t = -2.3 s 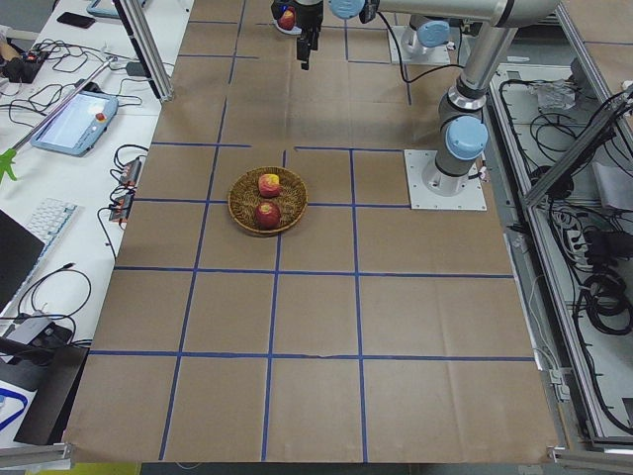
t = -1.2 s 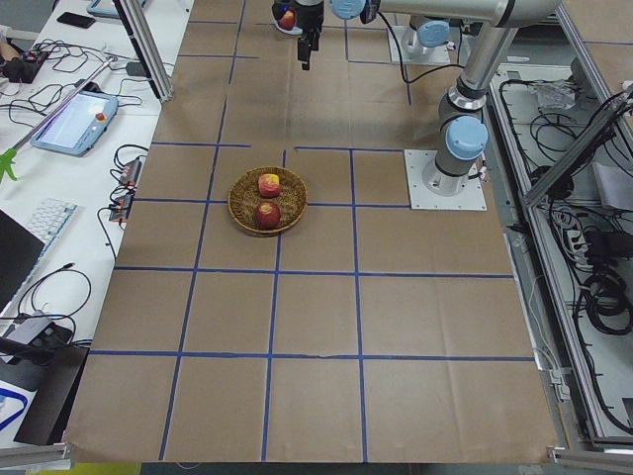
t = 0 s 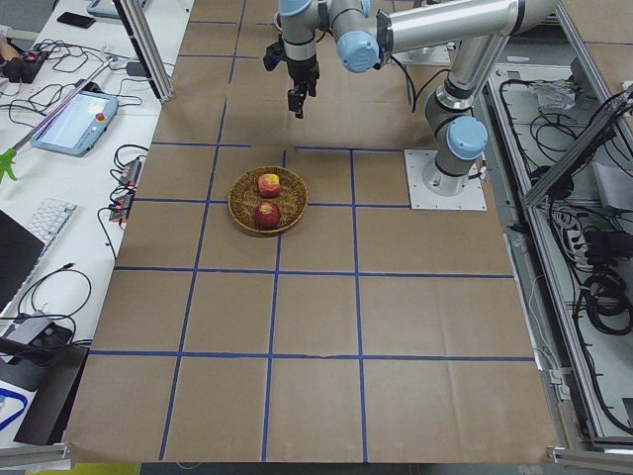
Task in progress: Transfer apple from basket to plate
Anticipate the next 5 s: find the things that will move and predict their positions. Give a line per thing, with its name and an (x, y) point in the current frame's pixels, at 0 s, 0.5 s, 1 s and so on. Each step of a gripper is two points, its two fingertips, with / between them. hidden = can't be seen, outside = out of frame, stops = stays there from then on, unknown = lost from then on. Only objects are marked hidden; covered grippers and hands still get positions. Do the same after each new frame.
red-yellow apple: (269, 185) (269, 185) (269, 185) (267, 180) (265, 174) (264, 167) (272, 141) (280, 115) (287, 94) stops
right gripper: (299, 118)/(313, 96) (284, 154)/(293, 137) (269, 190)/(274, 177) (267, 186)/(271, 173) (265, 181)/(269, 167) (264, 174)/(267, 160) (272, 147)/(274, 134) (280, 120)/(282, 108) (287, 97)/(288, 86) (287, 89)/(291, 74) (287, 80)/(294, 62)

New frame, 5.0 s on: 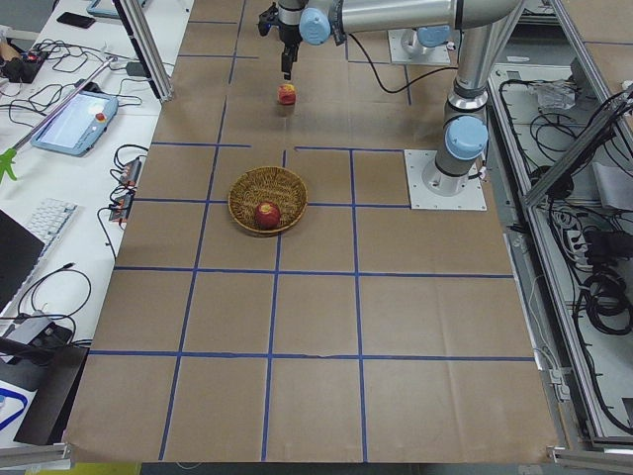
right gripper: (287, 79)/(294, 61) (300, 80)/(306, 60) (312, 80)/(318, 59) stops
left gripper: outside outside (284, 38)/(287, 24) (284, 64)/(287, 50) (285, 90)/(287, 77) (285, 99)/(287, 86) (286, 98)/(288, 86) (289, 86)/(290, 74) (296, 54)/(297, 43) (302, 24)/(303, 13) (302, 21)/(303, 10)

